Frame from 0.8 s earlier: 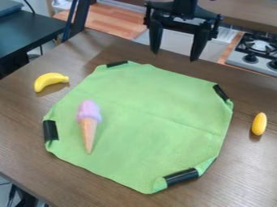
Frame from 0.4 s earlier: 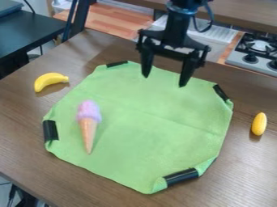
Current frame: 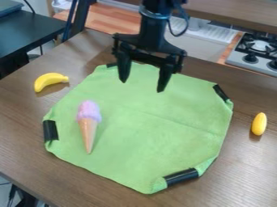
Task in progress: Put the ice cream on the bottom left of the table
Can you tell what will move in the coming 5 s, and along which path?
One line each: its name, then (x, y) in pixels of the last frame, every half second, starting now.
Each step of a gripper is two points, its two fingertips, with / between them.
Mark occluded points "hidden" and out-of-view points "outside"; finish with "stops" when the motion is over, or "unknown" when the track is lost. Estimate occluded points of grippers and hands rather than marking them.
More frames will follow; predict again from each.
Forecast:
pink toy ice cream cone: (89, 121) (89, 121) (89, 121) (89, 121) (89, 121) (96, 121) (131, 125) (165, 130) (222, 154) (239, 164) (248, 170)
black robot gripper: (123, 83)/(159, 92) (89, 101)/(126, 109) (81, 114)/(117, 117) (80, 120)/(115, 120) (79, 123)/(111, 123) (85, 126)/(114, 127) (118, 129)/(149, 132) (152, 133)/(184, 137) (207, 154)/(242, 161) (221, 164)/(259, 171) (229, 170)/(269, 177)

